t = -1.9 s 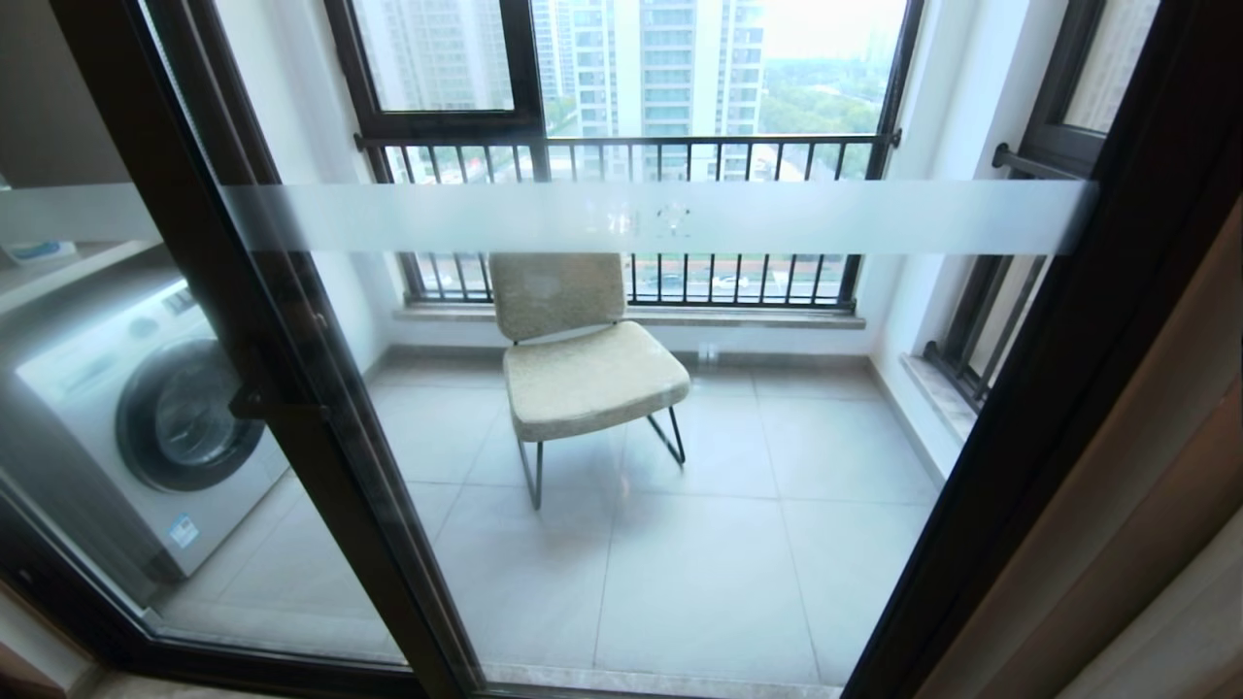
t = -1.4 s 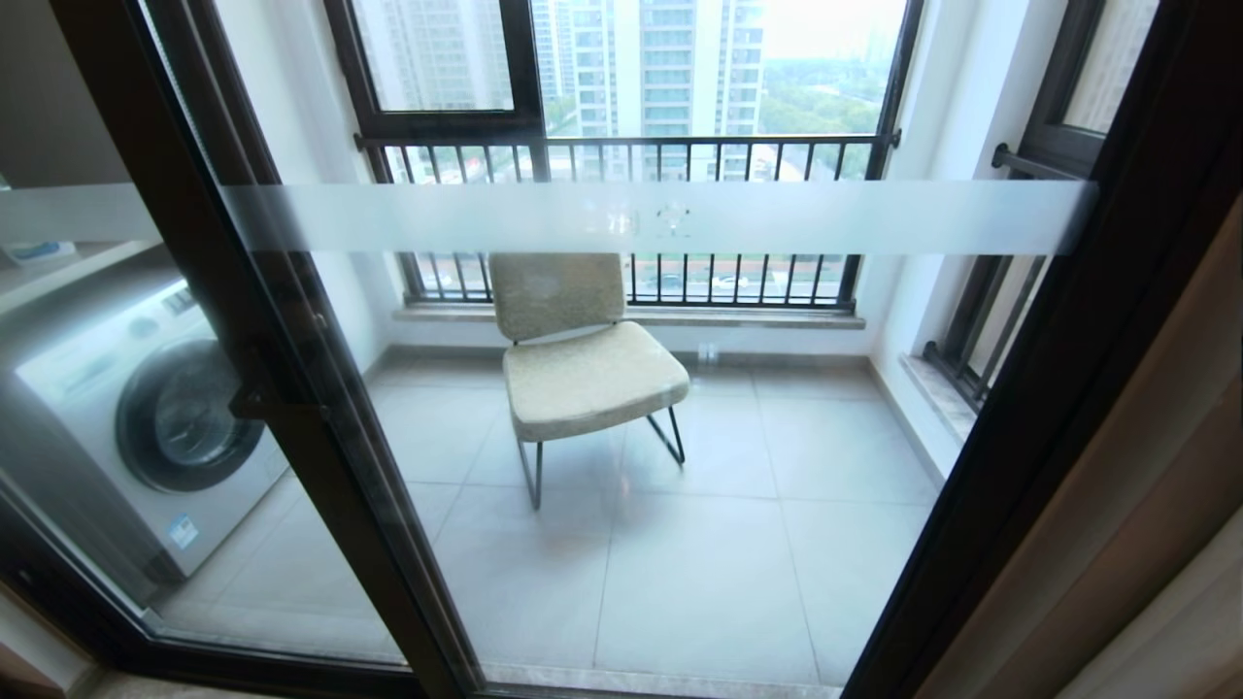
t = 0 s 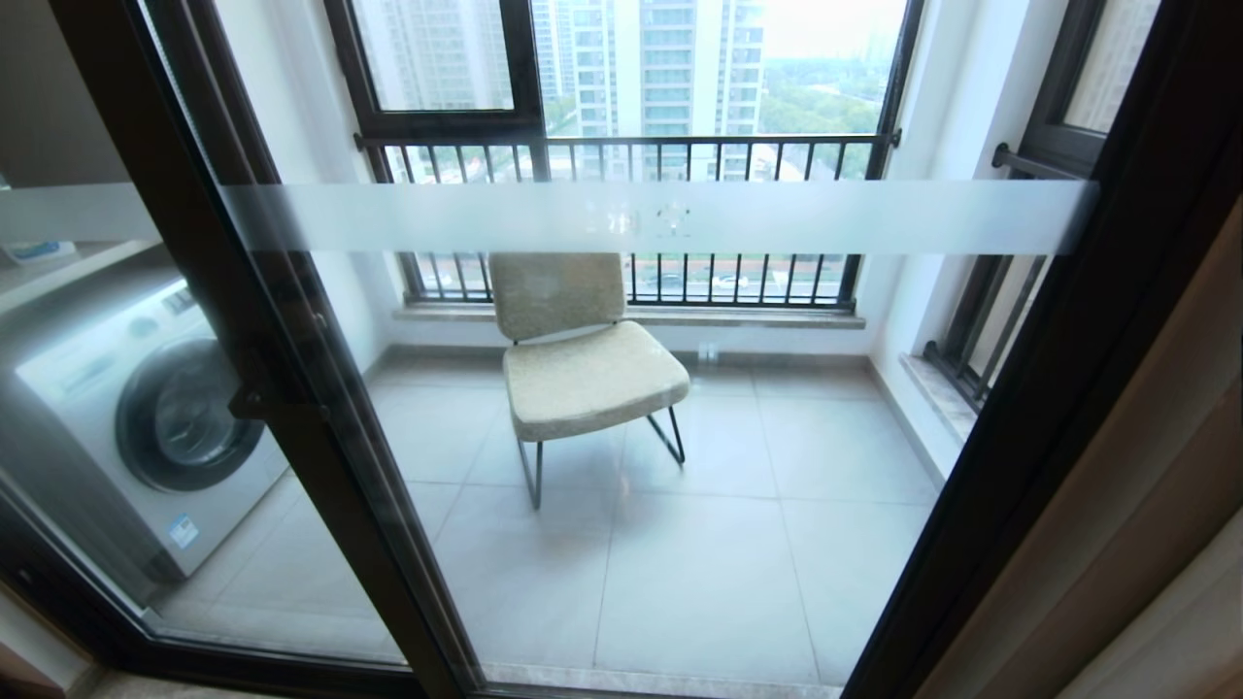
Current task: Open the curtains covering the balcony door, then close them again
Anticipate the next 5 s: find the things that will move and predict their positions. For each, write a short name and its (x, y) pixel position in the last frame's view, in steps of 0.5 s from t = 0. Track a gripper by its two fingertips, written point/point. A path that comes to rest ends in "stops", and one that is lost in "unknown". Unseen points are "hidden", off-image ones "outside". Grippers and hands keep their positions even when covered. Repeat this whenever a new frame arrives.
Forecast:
white sheer curtain: (1136, 544) (1136, 544) (1136, 544) (1136, 544) (1135, 540) (1133, 534) (1130, 528) (1098, 460) (1095, 451) (1111, 480) (1120, 490)

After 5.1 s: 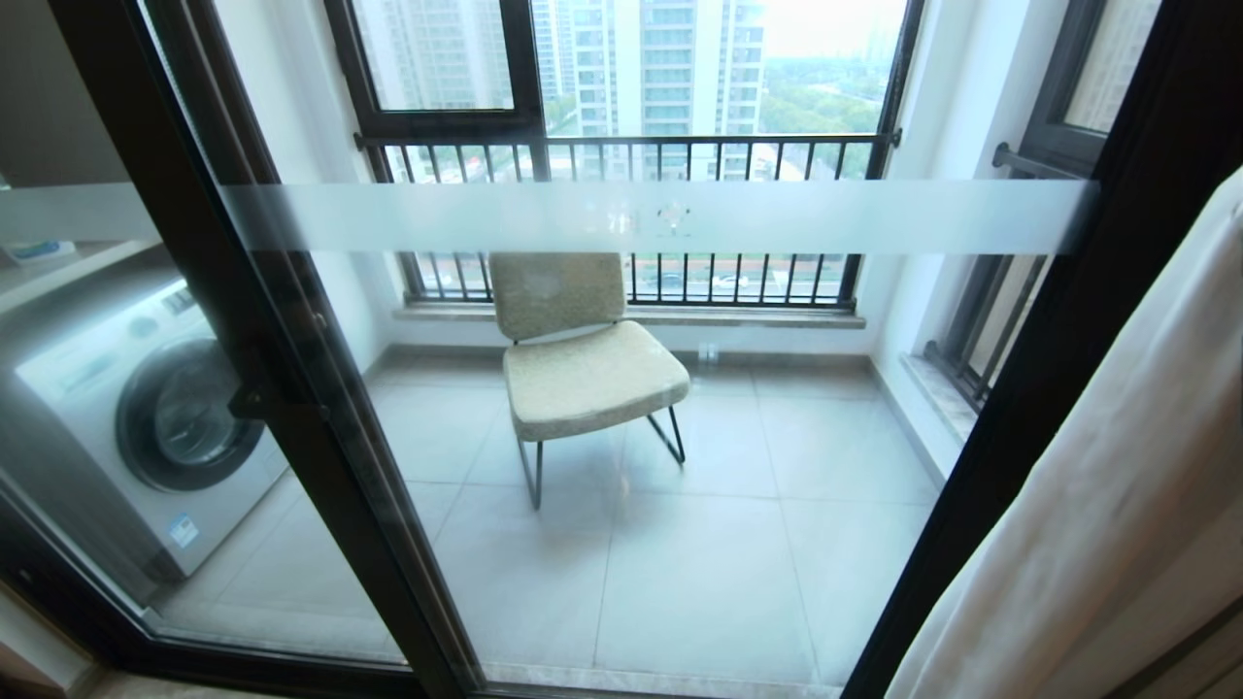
white sheer curtain: (1121, 489) (1121, 489) (1129, 502) (1131, 504) (1125, 499) (1123, 502) (1124, 502) (1127, 501) (1119, 484) (1113, 473) (1114, 457)

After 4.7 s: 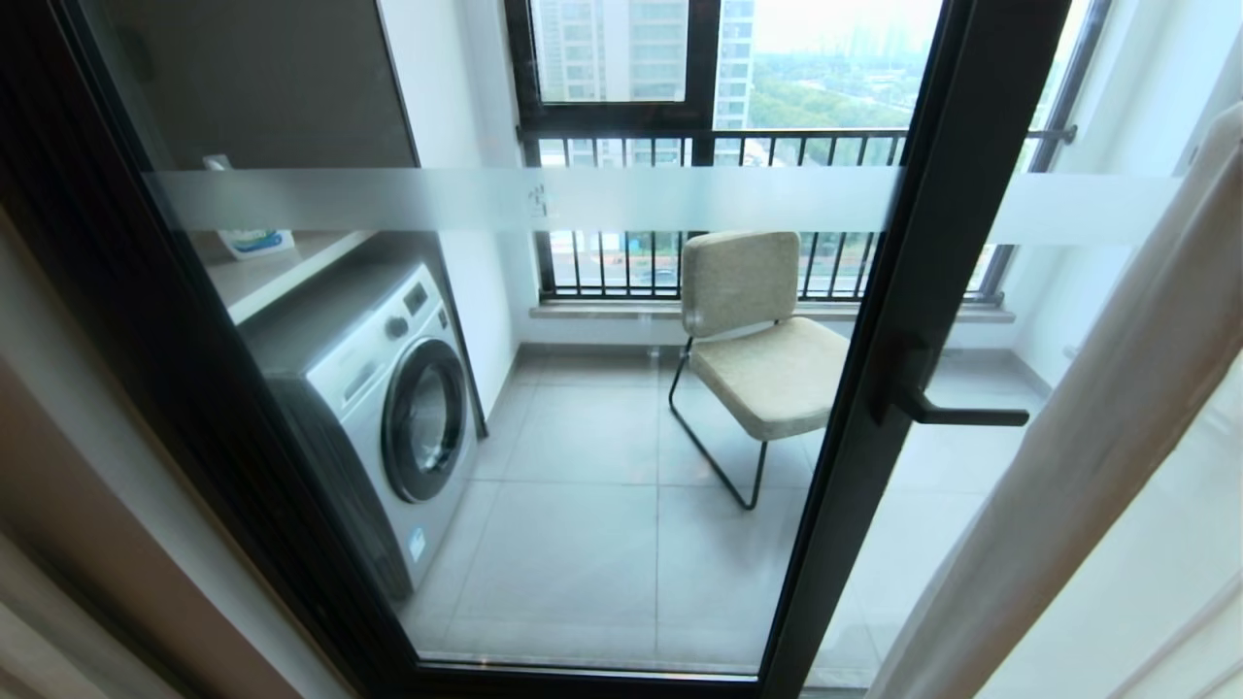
white sheer curtain: (1111, 470) (1115, 452) (1110, 451) (1097, 431) (1093, 431) (1066, 398) (1041, 380) (1025, 387) (1052, 406) (1078, 410) (1099, 423)
robot gripper: outside outside outside outside (1220, 144)/(1229, 132) (1052, 159)/(1061, 148) (950, 168)/(959, 156) (959, 160)/(968, 148) (1072, 109)/(1085, 97) (1091, 111)/(1135, 89) (1090, 124)/(1196, 85)

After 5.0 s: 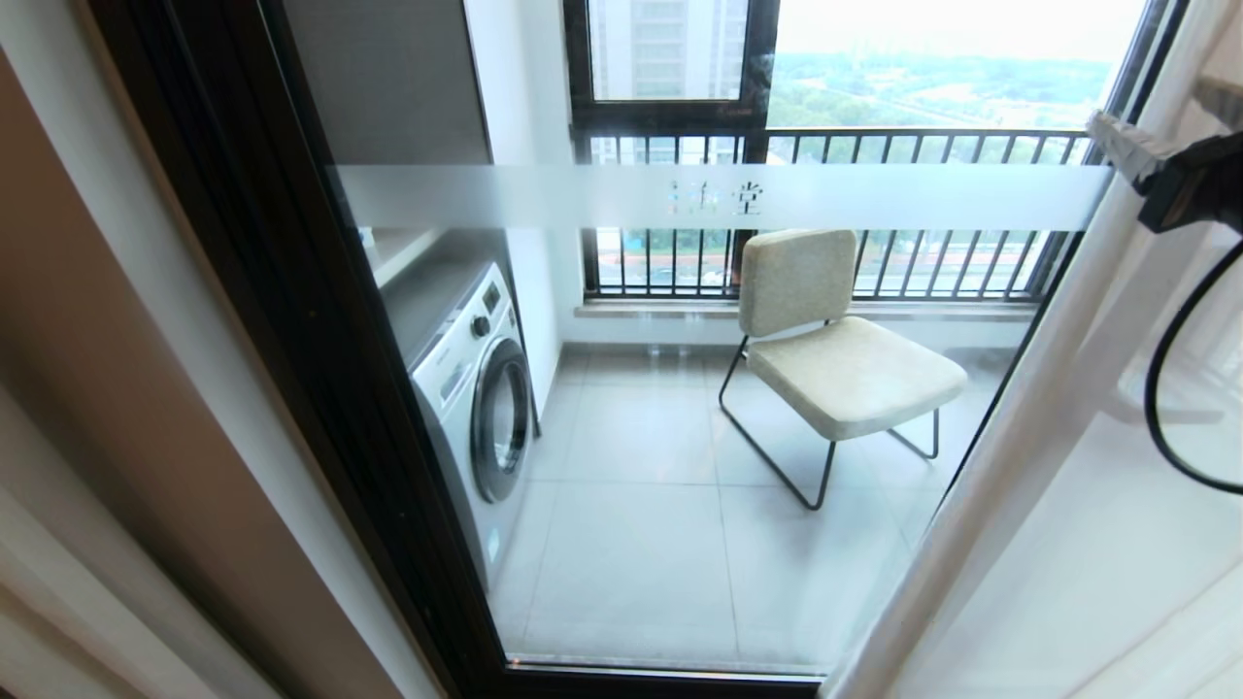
white sheer curtain: (1099, 423) (1095, 477) (1121, 495) (1145, 532) (1149, 535) (1143, 522) (1136, 509) (1125, 500) (1119, 494) (1124, 503) (1133, 509)

